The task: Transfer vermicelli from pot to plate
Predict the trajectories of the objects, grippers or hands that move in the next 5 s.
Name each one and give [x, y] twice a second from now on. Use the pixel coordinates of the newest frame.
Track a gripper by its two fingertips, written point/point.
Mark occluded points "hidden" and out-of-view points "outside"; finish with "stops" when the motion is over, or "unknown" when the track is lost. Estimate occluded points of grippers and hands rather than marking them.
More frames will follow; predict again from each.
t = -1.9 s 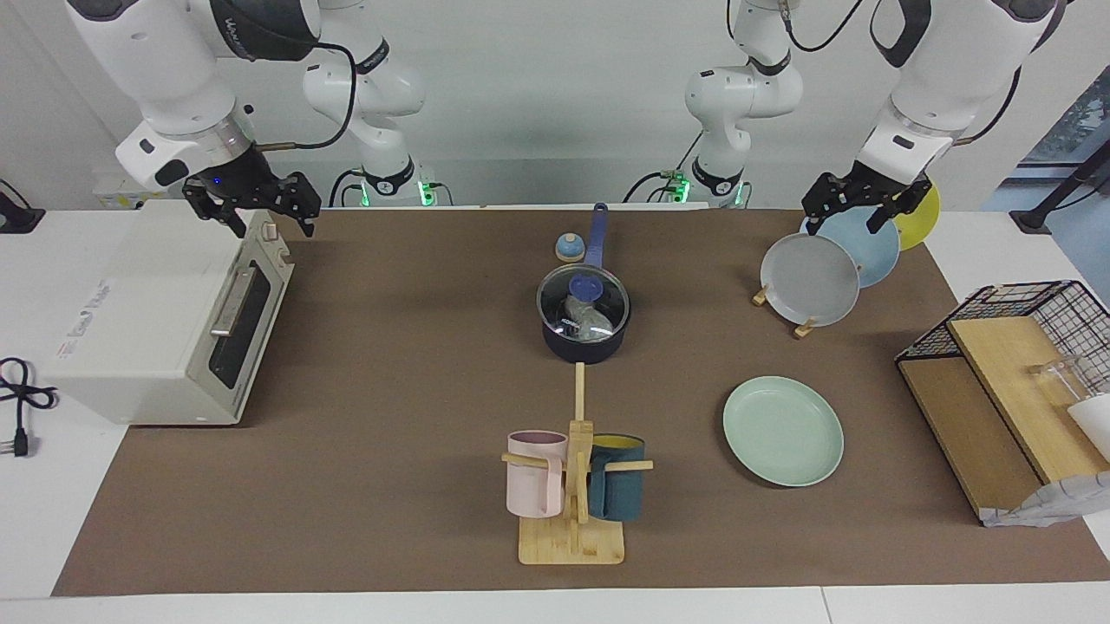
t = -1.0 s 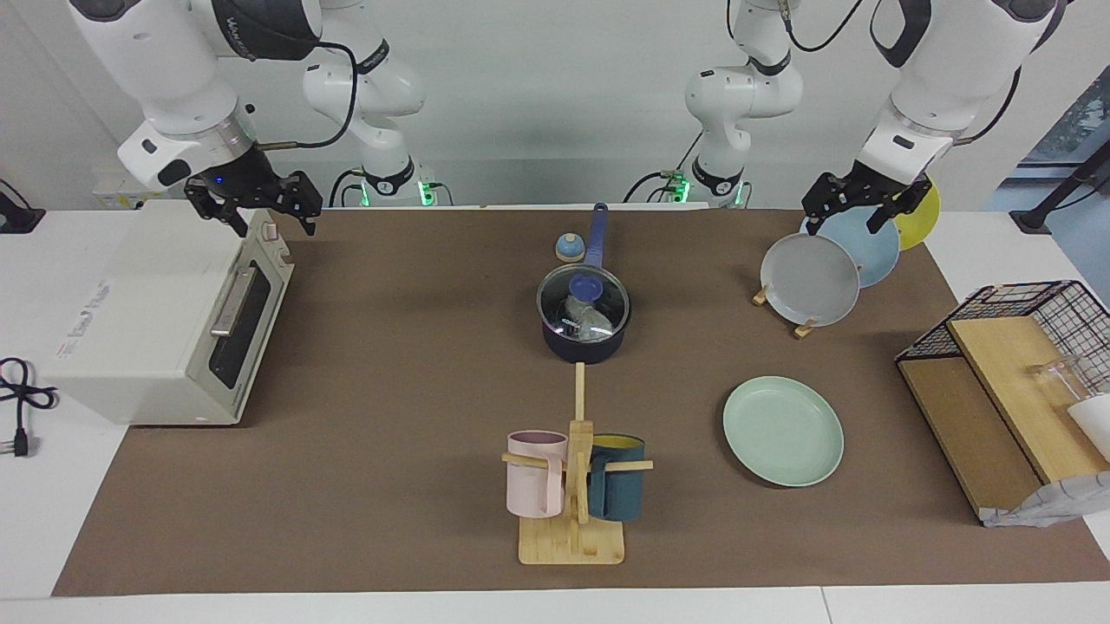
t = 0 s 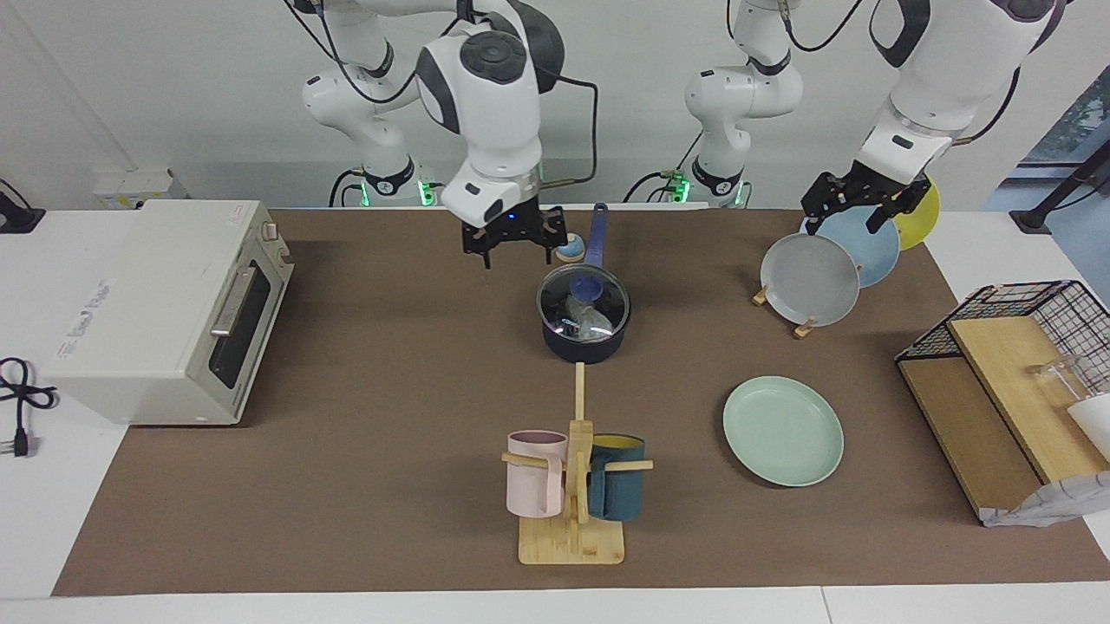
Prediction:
glass lid with blue knob: [583, 303] [583, 303] [583, 303] [583, 303] [583, 303] [579, 303] [534, 321] [468, 348] [411, 366] [397, 363] [400, 358]
robot's left gripper: [814, 231]/[871, 228] [815, 231]/[872, 228] [816, 231]/[872, 228] [816, 232]/[873, 229] [818, 234]/[875, 231] [822, 237]/[879, 234] [820, 238]/[878, 236] [714, 254]/[770, 253] [587, 315]/[635, 314] [586, 318]/[632, 316] [568, 312]/[613, 311]
robot's right gripper: [490, 266]/[546, 262] [557, 277]/[609, 275] [564, 289]/[615, 287] [559, 294]/[607, 293] [559, 289]/[605, 288] [566, 291]/[597, 289] [549, 294]/[581, 291] [453, 334]/[487, 328] [400, 352]/[433, 344] [391, 351]/[422, 343] [384, 345]/[415, 336]

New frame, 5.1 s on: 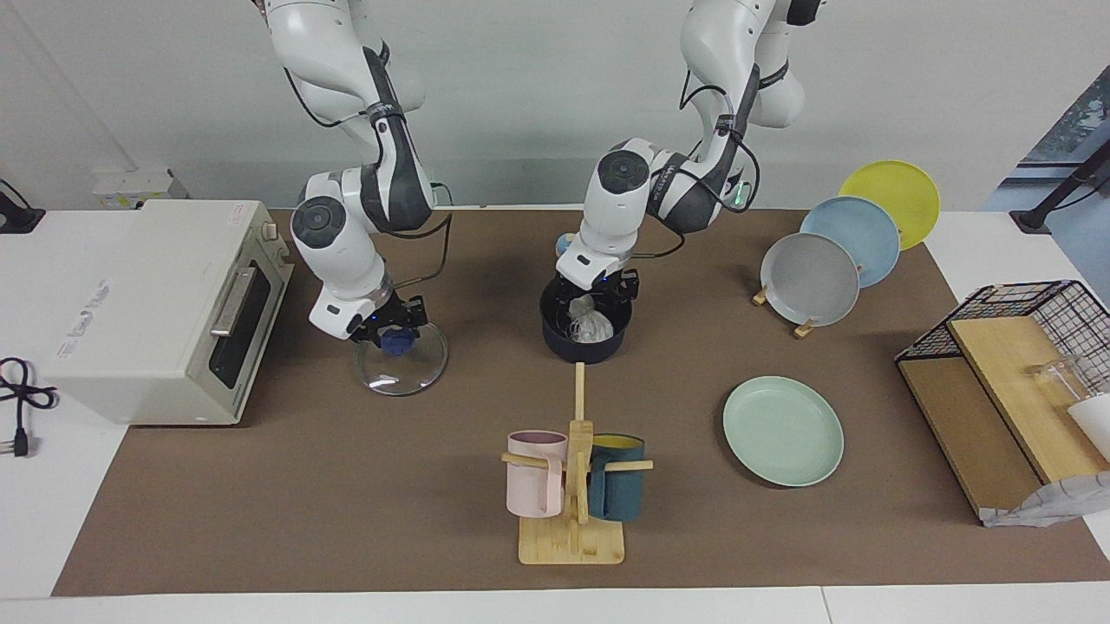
white vermicelli bundle: [588, 319] [601, 313] [615, 306] [632, 301] [782, 355] [780, 413] [784, 439] stops
robot's left gripper: [566, 313]/[611, 311] [561, 316]/[603, 315] [576, 320]/[587, 319] [634, 278]/[639, 278] [792, 334]/[798, 333] [788, 401]/[793, 400] [793, 424]/[798, 424] [791, 415]/[826, 418] [807, 293]/[864, 289] [784, 259]/[839, 255] [785, 237]/[841, 233]
robot's right gripper: [382, 344]/[416, 335] [370, 340]/[419, 327] [304, 290]/[362, 279] [260, 242]/[323, 234] [254, 241]/[317, 234] [248, 234]/[311, 229] [237, 232]/[300, 230] stops

